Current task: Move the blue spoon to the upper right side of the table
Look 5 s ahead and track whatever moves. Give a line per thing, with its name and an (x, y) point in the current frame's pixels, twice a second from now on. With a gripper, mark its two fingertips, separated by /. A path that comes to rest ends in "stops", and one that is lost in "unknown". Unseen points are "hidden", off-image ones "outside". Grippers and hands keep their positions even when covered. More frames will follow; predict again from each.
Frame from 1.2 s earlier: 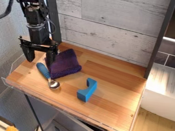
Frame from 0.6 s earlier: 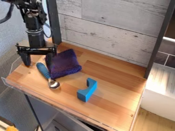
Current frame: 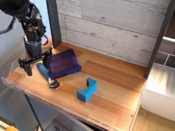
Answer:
blue-handled spoon: (48, 76) (48, 76) (48, 76) (46, 77) (42, 72) (46, 58) (83, 58) (118, 66) (120, 72) (120, 77) (120, 77)
black robot gripper: (30, 75)/(48, 69) (34, 77)/(49, 69) (37, 76)/(49, 70) (38, 76)/(46, 72) (34, 71)/(43, 67) (36, 57)/(45, 53) (72, 54)/(80, 50) (106, 62)/(114, 57) (111, 69)/(119, 65) (112, 74)/(121, 70) (110, 73)/(123, 70)

